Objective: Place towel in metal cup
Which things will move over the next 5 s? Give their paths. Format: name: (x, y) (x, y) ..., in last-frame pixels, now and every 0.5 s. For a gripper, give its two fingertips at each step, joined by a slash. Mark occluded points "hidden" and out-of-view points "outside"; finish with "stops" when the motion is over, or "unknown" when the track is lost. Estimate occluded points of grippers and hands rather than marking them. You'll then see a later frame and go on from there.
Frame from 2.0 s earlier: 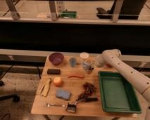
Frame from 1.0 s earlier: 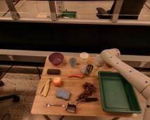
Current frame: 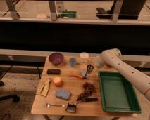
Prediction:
robot's right gripper: (93, 72)/(91, 58) (87, 75)/(83, 62) (88, 75)/(83, 62) (88, 72)/(85, 65) (85, 69)/(85, 68) (84, 70)/(84, 68) (83, 71)/(82, 68) (84, 76)/(79, 65) (85, 77)/(78, 65) (85, 78)/(78, 66) (86, 78)/(80, 66)

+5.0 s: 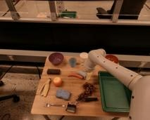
small gray towel: (82, 74) (82, 73) (80, 73) (80, 72) (81, 70) (82, 68) (83, 64) (85, 62) (85, 62) (86, 64) (86, 64)
robot's right gripper: (86, 78)/(80, 66) (86, 77)/(81, 68) (83, 74)/(82, 72) (83, 72)/(82, 71) (84, 69)/(84, 68) (85, 67)/(85, 66) (87, 62)/(87, 61) (89, 60)/(89, 59) (90, 61)/(90, 61) (89, 64)/(89, 63) (91, 63)/(91, 63)

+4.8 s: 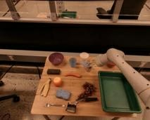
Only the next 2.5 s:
small gray towel: (86, 64) (86, 64) (86, 64) (86, 66) (83, 68) (81, 69)
robot's right gripper: (90, 64)/(90, 63) (90, 65)/(90, 61) (91, 69)/(90, 57) (92, 69)/(91, 56) (92, 68)/(91, 55) (93, 68)/(92, 53)

